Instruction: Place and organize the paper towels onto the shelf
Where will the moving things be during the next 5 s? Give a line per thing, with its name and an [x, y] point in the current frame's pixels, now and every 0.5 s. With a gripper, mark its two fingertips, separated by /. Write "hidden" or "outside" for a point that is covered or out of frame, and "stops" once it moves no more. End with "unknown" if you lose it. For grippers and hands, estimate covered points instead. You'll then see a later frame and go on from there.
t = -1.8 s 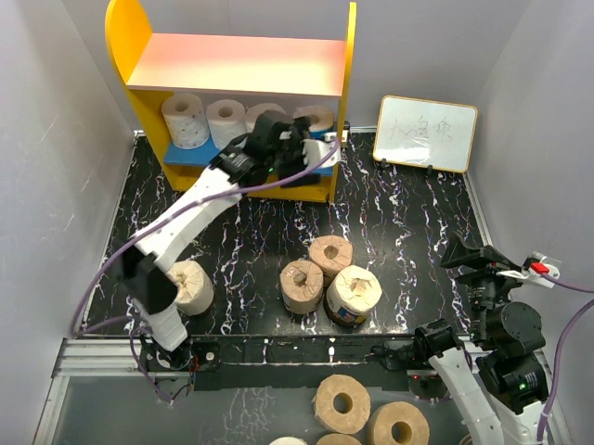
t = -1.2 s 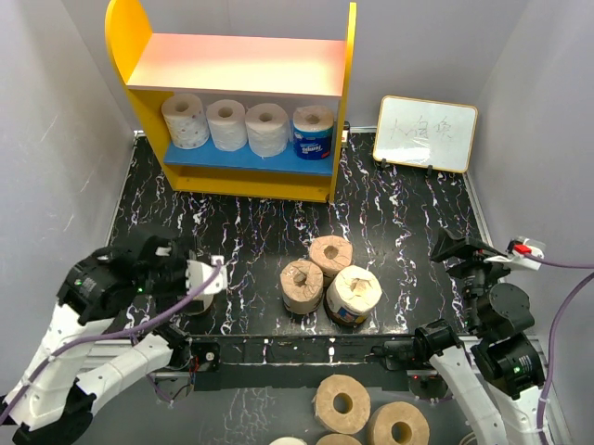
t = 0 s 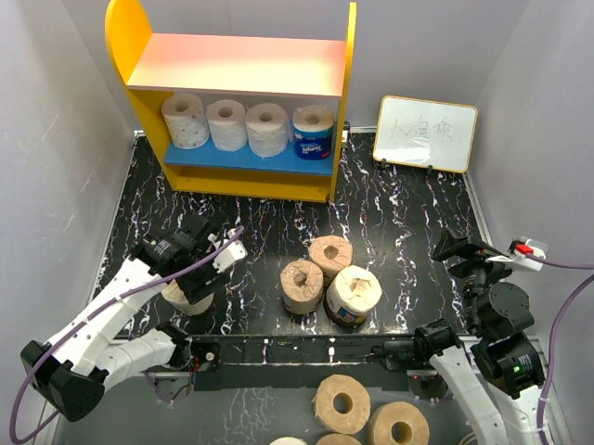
cream wrapped paper roll with dark base: [188, 288] [189, 288] [189, 287] [199, 241] [210, 179] [213, 123] [191, 87] [170, 54] [159, 42] [160, 34] [158, 35]
robot's left gripper: [188, 272]/[199, 293] [184, 284]/[192, 298] [189, 290]/[189, 291] [199, 241]/[199, 243] [191, 199]/[191, 201] [204, 138]/[204, 140] [179, 91]/[179, 93] [157, 72]/[158, 74] [150, 63]/[151, 65] [153, 52]/[154, 53] [150, 56]/[151, 57]

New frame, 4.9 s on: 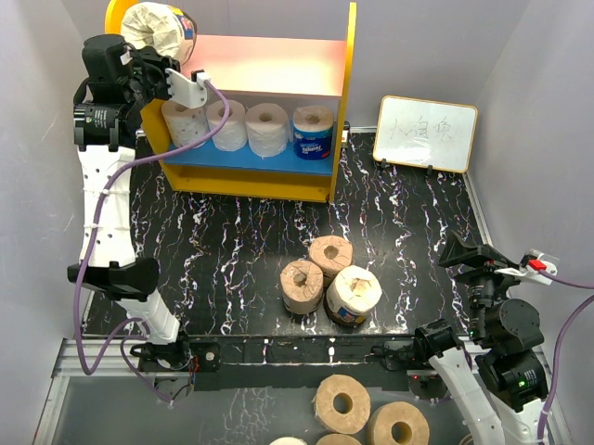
cream wrapped paper roll with dark base: [160, 33] [148, 48] [146, 64] [149, 60] [153, 51] [156, 46] stops
robot's left gripper: [150, 52]/[150, 53] [136, 68]/[136, 69] [138, 85]/[138, 86] [141, 78]/[141, 79] [139, 59]/[140, 69] [139, 28]/[147, 68] [127, 36]/[157, 75] [194, 194]/[208, 228] [234, 210]/[246, 241] [230, 221]/[239, 255] [249, 264]/[241, 293]

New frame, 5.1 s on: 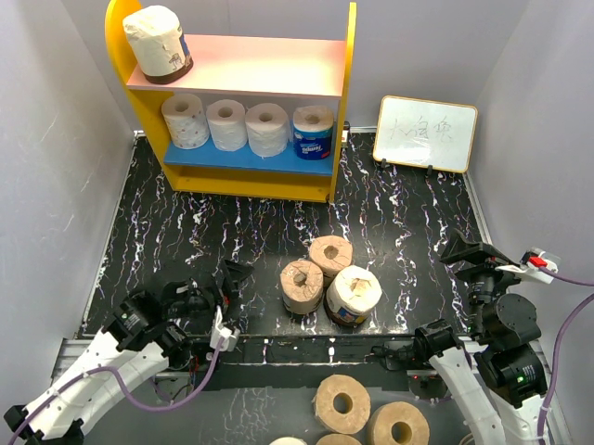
brown wrapped paper roll with white label: [302, 286] [302, 286] [302, 286] [302, 286] [304, 285] [298, 282] [286, 277] [288, 252] [300, 204] [301, 144] [306, 97]
robot's left gripper: [255, 269]/[246, 297] [287, 282]/[275, 301] [295, 286]/[283, 300] [291, 287]/[285, 293] [292, 286]/[292, 286] [286, 279]/[286, 279] [270, 269]/[270, 269] [278, 235]/[278, 235] [287, 189]/[287, 189] [288, 127]/[288, 127] [292, 75]/[292, 75]

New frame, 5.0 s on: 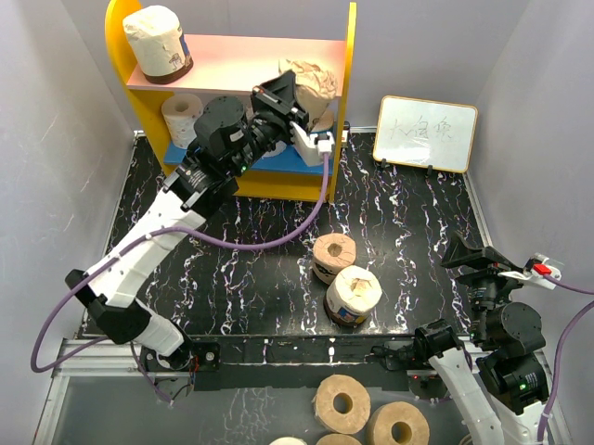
brown wrapped paper roll with white label: [306, 94] [293, 38] [269, 29] [245, 28] [230, 40] [229, 42] [237, 42] stops
robot's left gripper: [292, 74]/[292, 74] [278, 19]/[278, 19] [262, 5]/[262, 5] [223, 26]/[223, 26] [207, 34]/[207, 34] [178, 6]/[186, 17] [278, 104]/[280, 138] [294, 228]/[281, 253] [309, 245]/[298, 266] [317, 257]/[304, 271] [330, 247]/[321, 257]

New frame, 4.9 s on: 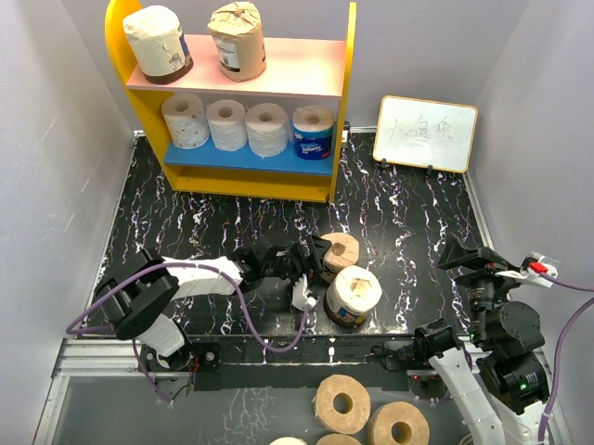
brown wrapped paper roll with black print: [336, 258] [344, 256] [341, 249] [330, 214] [319, 166] [318, 132] [317, 98] [302, 76] [298, 66] [310, 47] [307, 44]
robot's left gripper: [330, 246]/[318, 258] [331, 250]/[331, 250] [326, 241]/[326, 242] [310, 212]/[310, 212] [301, 162]/[301, 162] [294, 127]/[294, 128] [298, 87]/[298, 87] [277, 41]/[277, 41] [298, 31]/[298, 31] [307, 7]/[307, 7] [284, 34]/[284, 34]

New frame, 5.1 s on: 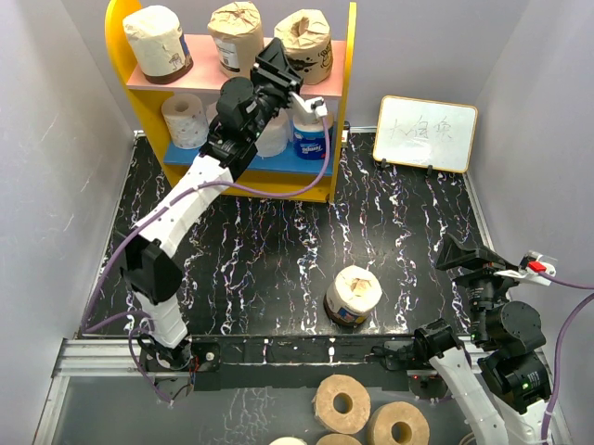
cream wrapped paper roll with dark base: [158, 44] [158, 44] [158, 44] [154, 44] [150, 45] stops
brown wrapped paper roll with white label: [238, 42] [238, 42] [235, 40] [213, 34] [198, 31] stops
robot's left gripper: [279, 42]/[279, 49] [287, 24]/[287, 52] outside/[269, 31] outside/[235, 30] [212, 3]/[221, 35] [240, 5]/[257, 44] [266, 197]/[264, 230] [316, 276]/[304, 296] [330, 305]/[317, 318] [354, 302]/[342, 310] [350, 302]/[339, 308]

